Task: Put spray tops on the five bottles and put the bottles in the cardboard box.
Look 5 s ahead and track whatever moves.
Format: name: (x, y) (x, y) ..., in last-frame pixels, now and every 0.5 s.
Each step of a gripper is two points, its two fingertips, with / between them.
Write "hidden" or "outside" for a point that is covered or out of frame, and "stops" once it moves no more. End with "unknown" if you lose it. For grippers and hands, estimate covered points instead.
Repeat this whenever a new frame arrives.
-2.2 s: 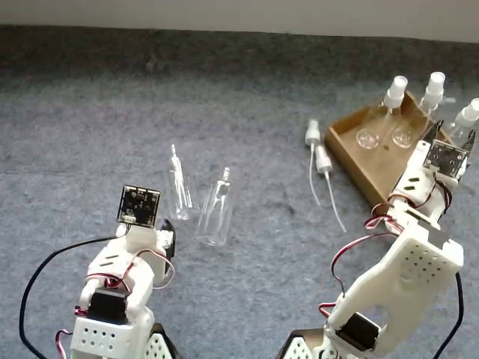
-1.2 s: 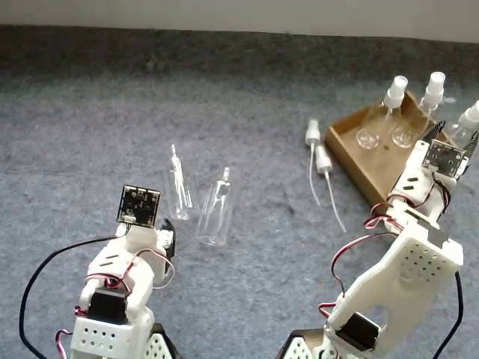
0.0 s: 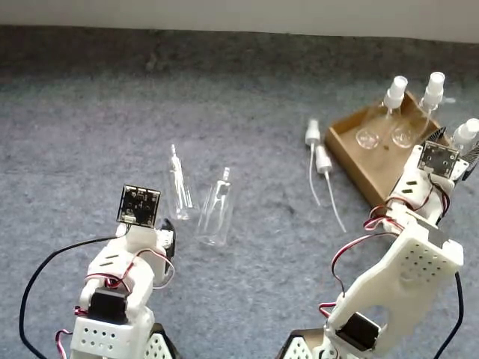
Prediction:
right gripper: (445, 127)/(478, 144) (445, 128)/(478, 144) (445, 130)/(478, 144) (446, 131)/(478, 145) (447, 133)/(478, 148) (446, 135)/(478, 150) (445, 140)/(476, 155) (444, 145)/(475, 159) stops

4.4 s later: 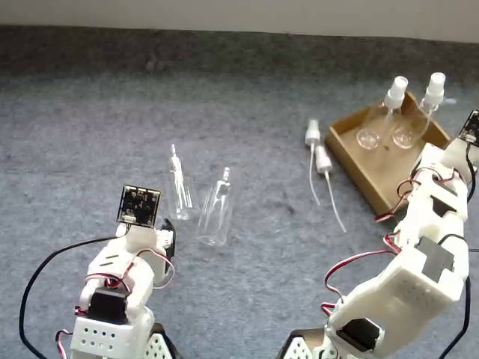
left gripper: (156, 220)/(165, 220) (156, 220)/(165, 220) (156, 220)/(165, 220) (156, 220)/(165, 220) (156, 220)/(165, 220) (156, 220)/(165, 220) (156, 220)/(165, 220) (156, 220)/(165, 220) (156, 220)/(165, 220) (144, 219)/(154, 218) (132, 218)/(141, 217)
right gripper: (446, 147)/(476, 162) (446, 147)/(476, 162) (446, 147)/(477, 163) (447, 143)/(478, 163) (444, 141)/(478, 162) (443, 137)/(478, 158) (446, 131)/(478, 151) (448, 124)/(478, 145) (451, 117)/(478, 138) (440, 113)/(475, 130) (423, 109)/(465, 122)

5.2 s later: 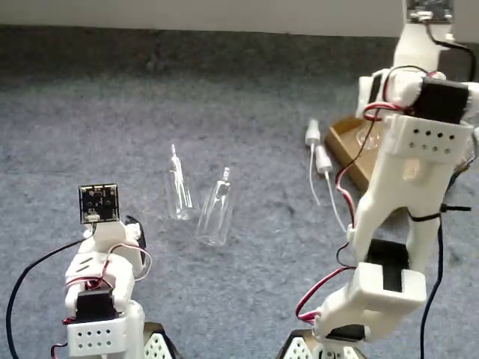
clear open bottle: (216, 210) (216, 210) (216, 210) (216, 210) (216, 210) (228, 211) (253, 211) (279, 210) (294, 210) (293, 210) hidden
right gripper: (380, 111)/(424, 117) (287, 135)/(331, 130) (243, 187)/(283, 171) (221, 193)/(261, 192) (210, 206)/(249, 205) (216, 209)/(249, 209) (241, 210)/(272, 207) (266, 211)/(295, 205) (281, 213)/(309, 206) (279, 215)/(307, 206) (278, 210)/(306, 201)

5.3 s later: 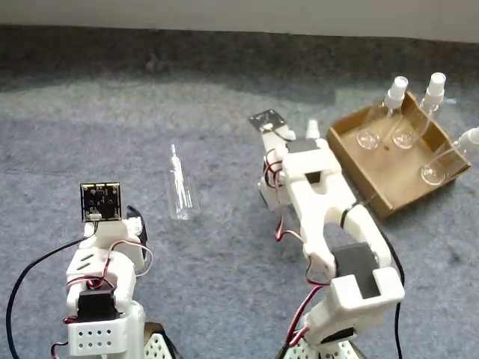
clear open bottle: hidden (359, 148) (364, 174) (372, 198) (382, 209) (393, 213) (397, 214) stops
white spray top with tube: hidden (328, 177) (328, 177) (328, 177) (328, 177) (328, 177) (328, 177) (329, 177) (330, 177) (317, 173) (314, 172)
left gripper: (119, 208)/(129, 206) (121, 207)/(131, 206) (125, 216)/(134, 216) (138, 214)/(147, 218) (159, 202)/(167, 208) (217, 177)/(228, 184) (272, 162)/(291, 168) (300, 156)/(324, 161) (301, 160)/(326, 163) (306, 159)/(323, 162) (310, 159)/(320, 162)
right gripper: (277, 208)/(305, 198) (322, 156)/(355, 150) (345, 166)/(382, 164) (353, 187)/(391, 188) (364, 190)/(401, 195) (378, 193)/(412, 203) (383, 195)/(417, 207) stops

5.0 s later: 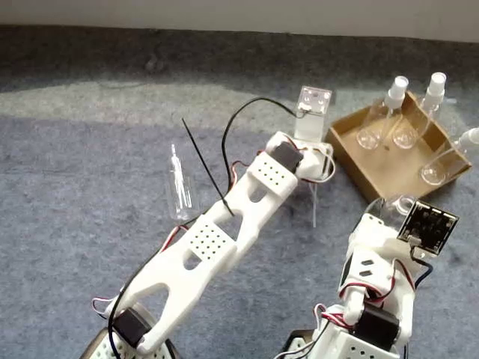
clear open bottle: (396, 215) (396, 215) (396, 215) (396, 215) (395, 215) (392, 214) (366, 208) (340, 197) (326, 185) (318, 179) (295, 184)
white spray top with tube: (314, 172) (301, 176) (286, 187) (266, 177) hidden hidden hidden (184, 161) (131, 167) (111, 192) (116, 200)
white spray top with tube: (309, 150) hidden hidden (294, 135) (291, 133) stops
left gripper: (310, 159)/(320, 162) (301, 164)/(311, 167) (287, 170)/(297, 173) (267, 161)/(277, 166) (254, 158)/(264, 163) (230, 153)/(240, 158) (219, 155)/(230, 159) (184, 149)/(194, 153) (130, 155)/(141, 157) (110, 179)/(121, 181) (114, 182)/(126, 185)
right gripper: (382, 198)/(416, 209) (382, 198)/(416, 209) (382, 198)/(416, 209) (382, 198)/(416, 209) (382, 198)/(416, 208) (378, 196)/(412, 205) (349, 191)/(387, 195) (319, 179)/(360, 178) (301, 164)/(345, 159) (293, 160)/(336, 155) (272, 172)/(310, 165)

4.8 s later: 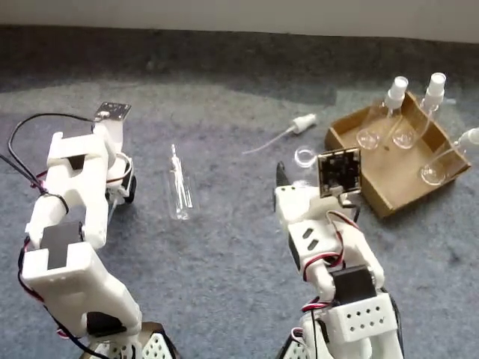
clear open bottle: (304, 176) (281, 197) (281, 197) (281, 198) (281, 198) (281, 198) (281, 198) (281, 198) (274, 201) stops
white spray top with tube: (115, 201) (116, 199) (115, 201) (115, 203) (108, 182) (145, 151) (193, 117) (228, 96) (247, 108) (258, 120) (263, 132)
left gripper: (114, 185)/(125, 187) (115, 179)/(127, 181) (115, 177)/(126, 179) (114, 174)/(126, 177) (105, 159)/(117, 162) (139, 130)/(154, 133) (184, 98)/(203, 101) (214, 74)/(244, 79) (232, 90)/(266, 95) (246, 102)/(278, 110) (254, 112)/(283, 121)
right gripper: (280, 162)/(320, 157) (260, 185)/(295, 176) (260, 186)/(295, 177) (260, 187)/(295, 177) (260, 187)/(295, 177) (260, 187)/(295, 177) (260, 187)/(295, 177) (260, 187)/(295, 177) (252, 190)/(287, 181) stops

